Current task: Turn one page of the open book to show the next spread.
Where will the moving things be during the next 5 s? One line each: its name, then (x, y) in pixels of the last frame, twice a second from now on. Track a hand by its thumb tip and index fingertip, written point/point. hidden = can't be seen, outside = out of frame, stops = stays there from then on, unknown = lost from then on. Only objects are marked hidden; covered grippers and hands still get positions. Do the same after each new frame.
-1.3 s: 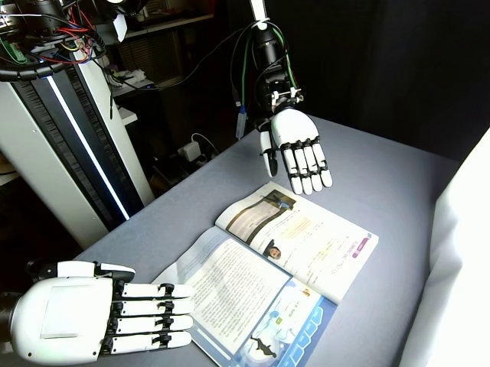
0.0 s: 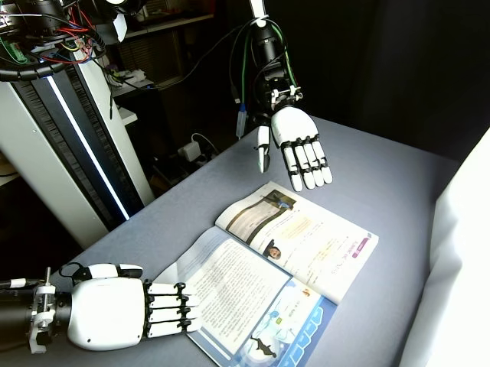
printed book page: (242, 301) (246, 297) (269, 281) (290, 258) (302, 241) (301, 233) (301, 232) (298, 237) (292, 243) stops
left robot hand: (142, 271)/(196, 290) (149, 269)/(201, 287) (178, 254)/(230, 265) (209, 218)/(261, 221) (233, 179)/(285, 174) (239, 135)/(295, 117) (226, 134)/(286, 114) (201, 180)/(264, 175) (175, 239)/(238, 254) (161, 244)/(219, 261) (146, 250)/(201, 269)
right robot hand: (263, 172)/(299, 190) (264, 170)/(301, 187) (269, 164)/(305, 180) (269, 162)/(306, 178) (267, 162)/(305, 177) (266, 164)/(302, 180) (267, 163)/(303, 179) (269, 160)/(307, 173) (273, 155)/(312, 164) (269, 161)/(309, 169) (265, 167)/(305, 174)

